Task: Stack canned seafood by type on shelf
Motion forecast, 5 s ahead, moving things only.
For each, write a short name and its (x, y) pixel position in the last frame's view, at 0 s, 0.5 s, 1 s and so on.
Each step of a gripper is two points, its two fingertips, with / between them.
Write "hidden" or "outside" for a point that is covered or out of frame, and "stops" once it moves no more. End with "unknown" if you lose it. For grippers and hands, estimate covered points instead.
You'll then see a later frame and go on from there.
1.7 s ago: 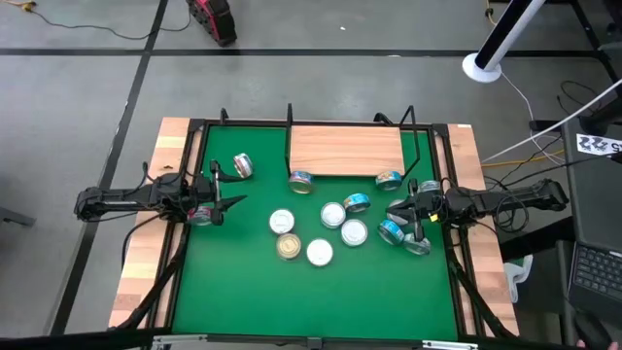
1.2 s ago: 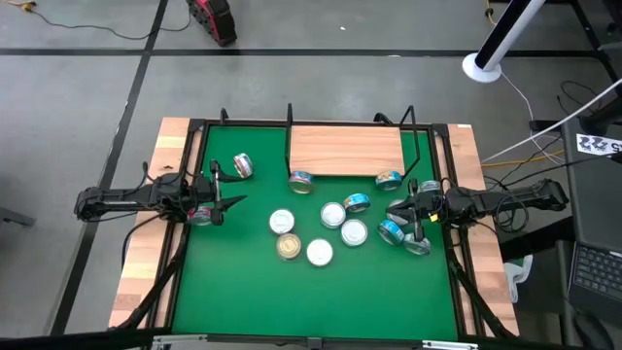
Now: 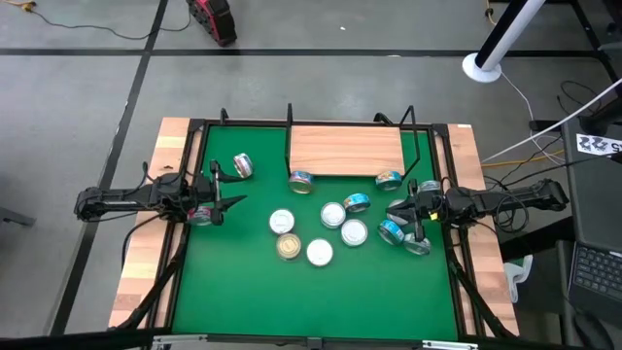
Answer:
blue-label tuna can: (391, 232) (391, 232) (391, 232) (391, 232) (391, 232) (391, 232) (391, 232) (387, 232) (383, 232) (378, 231) (350, 199)
robot's right gripper: (385, 211)/(385, 210) (385, 211)/(385, 205) (391, 212)/(388, 196) (390, 219)/(389, 204) (392, 225)/(395, 211) (394, 236)/(399, 223) (392, 237)/(396, 224) (391, 236)/(396, 223) (391, 232)/(394, 225) (381, 233)/(383, 226) (354, 200)/(355, 192)

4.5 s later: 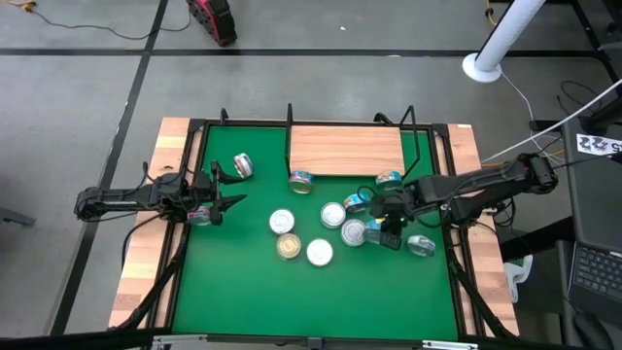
blue-label tuna can: (378, 231) (350, 199) (329, 147) (323, 140) (318, 135) (318, 135) (317, 134) (313, 136) stops
robot's right gripper: (381, 233)/(383, 226) (354, 200)/(355, 192) (335, 149)/(338, 144) (326, 136)/(329, 135) (322, 136)/(326, 136) (323, 132)/(329, 132) (321, 132)/(330, 132) (320, 136)/(327, 135) (312, 126)/(317, 125) (332, 138)/(333, 130) (356, 199)/(352, 183)

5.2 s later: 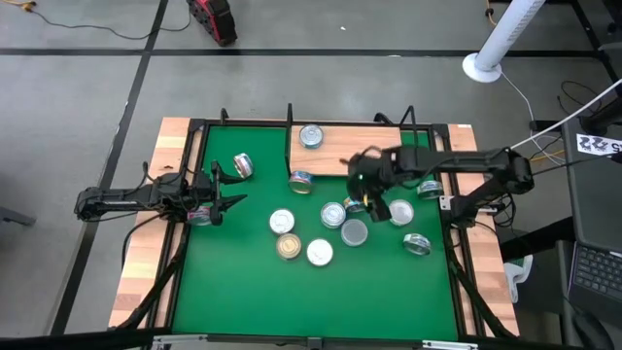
blue-label tuna can: (357, 202) (357, 202) (357, 202) (357, 202) (355, 202) (342, 188) (321, 151) (313, 133) stops
robot's right gripper: (361, 207)/(356, 191) (358, 208)/(355, 192) (360, 203)/(357, 188) (358, 206)/(356, 191) (357, 204)/(356, 195) (347, 193)/(345, 184) (323, 151)/(324, 143) (315, 125)/(319, 121) (313, 126)/(317, 124) stops

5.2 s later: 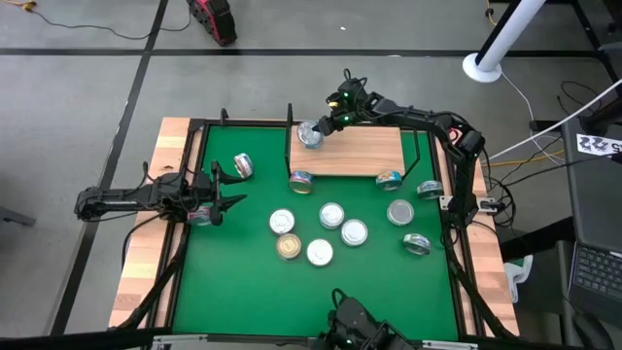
robot's right gripper: (314, 128)/(319, 126) (314, 127)/(321, 124) (317, 127)/(325, 124) (316, 129)/(323, 126) (319, 126)/(325, 123) (352, 163)/(356, 154) (360, 188)/(359, 173) (383, 190)/(383, 175) (386, 187)/(386, 173) stops

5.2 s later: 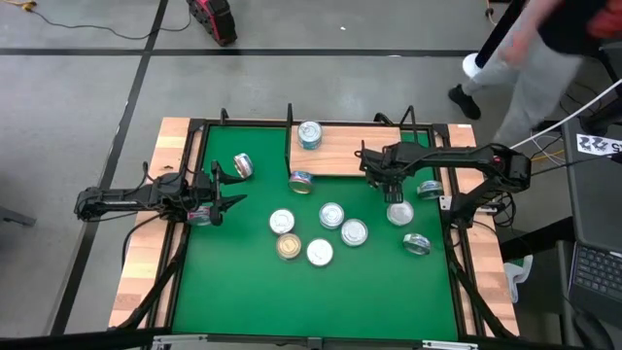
blue-label tuna can: hidden (372, 183) (342, 171) (313, 142) (309, 130) stops
robot's right gripper: (389, 185)/(389, 173) (384, 185)/(385, 178) (342, 175)/(344, 168) (315, 141)/(318, 135) (314, 128)/(318, 127) (312, 128)/(316, 127) (311, 128)/(317, 128) (311, 128)/(318, 127) (310, 122)/(318, 121) (312, 128)/(321, 124) (314, 132)/(322, 126)

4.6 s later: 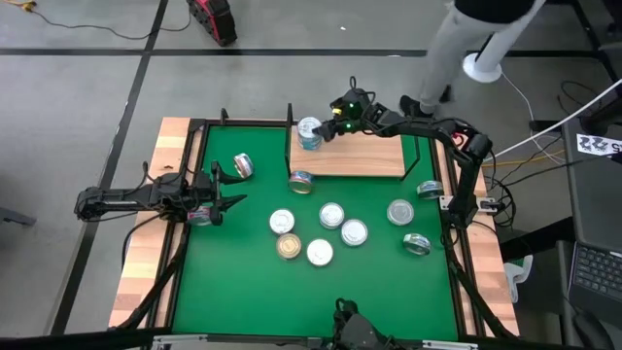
robot's right gripper: (313, 131)/(322, 126) (314, 132)/(322, 125) (314, 130)/(322, 122) (316, 137)/(321, 127) (308, 179)/(310, 162) (306, 188)/(308, 171) (304, 186)/(307, 170) (304, 181)/(307, 165) (306, 184)/(308, 169) (307, 186)/(308, 173) (315, 190)/(316, 181)

